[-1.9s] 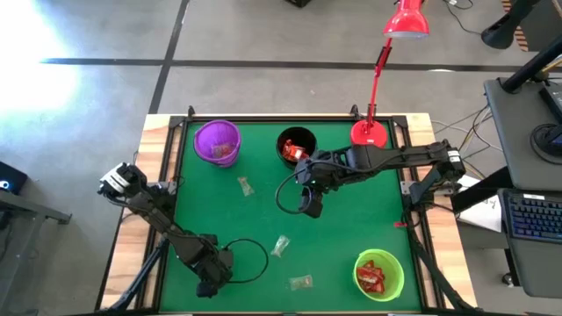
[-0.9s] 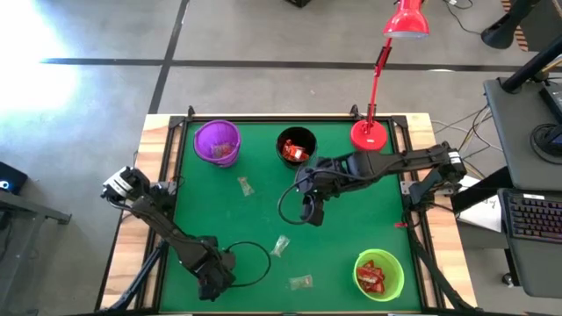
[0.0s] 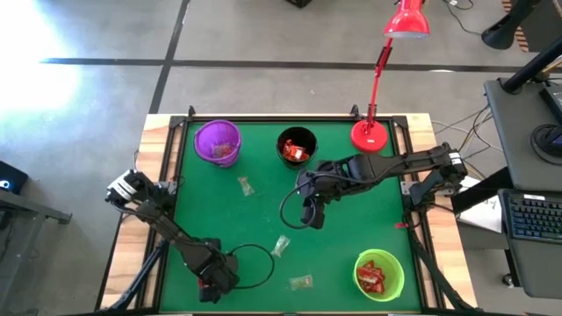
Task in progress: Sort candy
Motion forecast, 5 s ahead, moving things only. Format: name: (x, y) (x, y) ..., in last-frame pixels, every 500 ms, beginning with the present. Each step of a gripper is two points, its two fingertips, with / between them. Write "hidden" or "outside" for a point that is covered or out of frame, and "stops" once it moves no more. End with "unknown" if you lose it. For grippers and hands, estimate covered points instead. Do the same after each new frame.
red wrapped candy: (203, 283) hidden hidden hidden (269, 191) (281, 152) (282, 134) (286, 140) (299, 147) (299, 144) (300, 140)
robot's left gripper: (212, 272)/(212, 276) (221, 278)/(221, 278) (220, 269)/(220, 269) (240, 239)/(240, 239) (266, 190)/(266, 190) (281, 149)/(281, 149) (281, 129)/(281, 129) (285, 136)/(285, 136) (298, 146)/(298, 146) (299, 136)/(299, 136) (300, 137)/(300, 137)
robot's right gripper: (302, 205)/(304, 196) (302, 204)/(304, 196) (306, 204)/(308, 196) (316, 200)/(318, 192) (323, 196)/(325, 187) (320, 187)/(323, 178) (306, 181)/(310, 173) (312, 162)/(318, 154) (312, 155)/(317, 147) (308, 161)/(313, 153) (303, 156)/(310, 146)

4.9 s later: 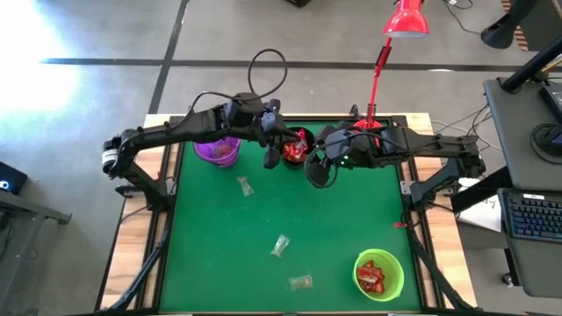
red wrapped candy: (299, 140) (300, 140) (299, 140) (302, 143) (320, 172) (358, 235) hidden hidden hidden hidden (372, 275)
robot's left gripper: (300, 138)/(300, 138) (301, 139)/(301, 139) (302, 136)/(302, 136) (302, 135)/(302, 136) (297, 128)/(297, 137) (292, 132)/(293, 142) (290, 143)/(290, 152) (292, 154)/(292, 163) (280, 178)/(280, 186) (269, 193)/(273, 199) (269, 220)/(274, 226)
robot's right gripper: (305, 157)/(312, 147) (300, 142)/(309, 132) (297, 140)/(302, 134) (300, 141)/(300, 140) (320, 164)/(320, 164) (353, 208)/(353, 208) (378, 260)/(378, 260) (382, 272)/(384, 269) (378, 272)/(380, 264) (381, 241)/(385, 235) (376, 237)/(381, 230)

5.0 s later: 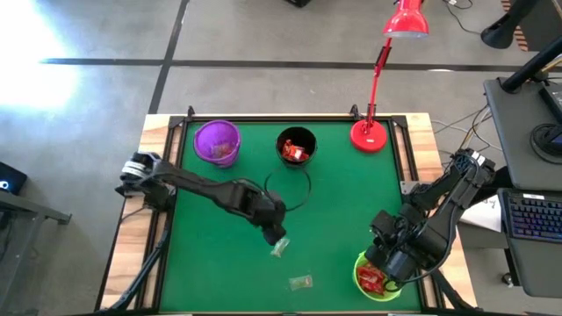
clear wrapped candy: (280, 246) hidden hidden hidden hidden hidden hidden hidden hidden hidden (223, 149)
robot's left gripper: (269, 220)/(274, 226) (277, 240)/(281, 247) (276, 243)/(280, 249) (281, 246)/(282, 246) (280, 229)/(280, 229) (266, 203)/(266, 203) (239, 165)/(239, 165) (227, 140)/(227, 140) (219, 132)/(220, 135) (212, 129)/(215, 134) (206, 126)/(210, 132)
robot's right gripper: (376, 237)/(381, 230) (376, 237)/(381, 231) (375, 236)/(380, 230) (375, 236)/(380, 231) (374, 235)/(378, 230) (372, 232)/(376, 227) (367, 227)/(371, 222) (357, 209)/(362, 205) (331, 199)/(336, 196) (295, 169)/(299, 165) (260, 163)/(265, 158)

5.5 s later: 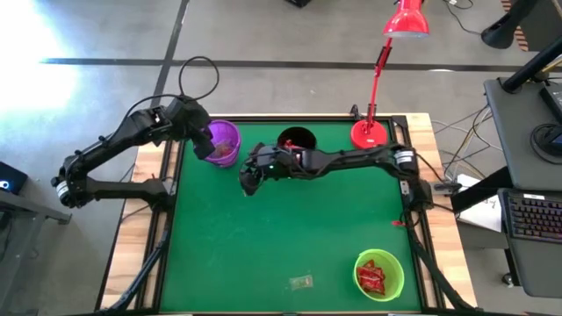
clear wrapped candy: hidden (246, 186) hidden hidden hidden hidden (233, 190) (235, 183) (237, 178) (240, 175) (242, 173)
robot's left gripper: (206, 126)/(210, 132) (206, 127)/(210, 132) (206, 127)/(210, 132) (206, 127)/(210, 132) (206, 127)/(210, 132) (206, 127)/(210, 132) (220, 148)/(221, 154) (224, 164)/(224, 169) (226, 164)/(226, 169) (234, 167)/(233, 170) (237, 166)/(237, 168)
robot's right gripper: (240, 171)/(246, 164) (235, 177)/(241, 171) (240, 184)/(247, 179) (243, 185)/(251, 180) (244, 189)/(249, 185) (248, 187)/(249, 187) (239, 195)/(240, 195) (237, 187)/(237, 187) (239, 178)/(239, 178) (242, 177)/(242, 176) (245, 174)/(245, 174)

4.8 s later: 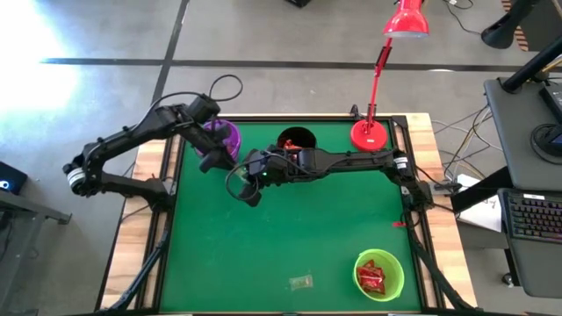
clear wrapped candy: (242, 173) (242, 173) (241, 172) (225, 152) (218, 150) stops
robot's left gripper: (236, 167)/(236, 170) (237, 167)/(237, 167) (236, 166)/(236, 166) (223, 154)/(223, 154) (207, 141)/(207, 141) (206, 147)/(208, 150) (211, 155)/(213, 159) (217, 153)/(219, 158) (218, 157)/(220, 161) (211, 161)/(212, 165) (208, 160)/(210, 165)
robot's right gripper: (245, 174)/(245, 174) (244, 175)/(245, 174) (243, 178)/(247, 171) (257, 189)/(261, 182) (274, 209)/(278, 203) (276, 217)/(280, 211) (302, 249)/(301, 242) (308, 266)/(306, 259) (300, 275)/(299, 265) (301, 283)/(301, 272) (305, 286)/(305, 276)

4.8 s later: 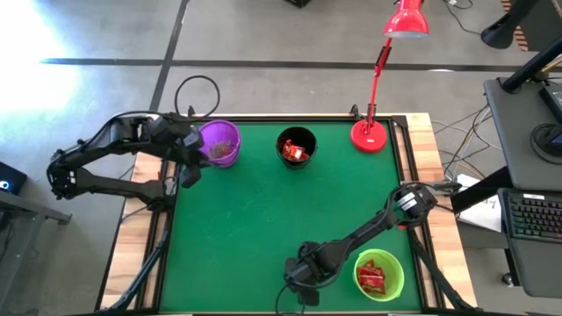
clear wrapped candy: hidden hidden hidden hidden hidden hidden hidden hidden (248, 218) (240, 190) (242, 186)
robot's left gripper: (209, 160)/(210, 165) (208, 160)/(210, 165) (208, 160)/(210, 165) (207, 161)/(208, 166) (207, 161)/(208, 166) (207, 161)/(208, 166) (207, 162)/(208, 167) (208, 171)/(209, 176) (225, 187)/(224, 192) (233, 183)/(232, 187) (240, 182)/(239, 186)
robot's right gripper: (304, 286)/(304, 275) (305, 282)/(306, 279) (300, 283)/(300, 283) (298, 284)/(299, 280) (298, 291)/(301, 282) (301, 293)/(304, 283) (305, 285)/(305, 284) (281, 267)/(282, 267) (254, 220)/(254, 220) (249, 192)/(249, 191) (251, 189)/(251, 188)

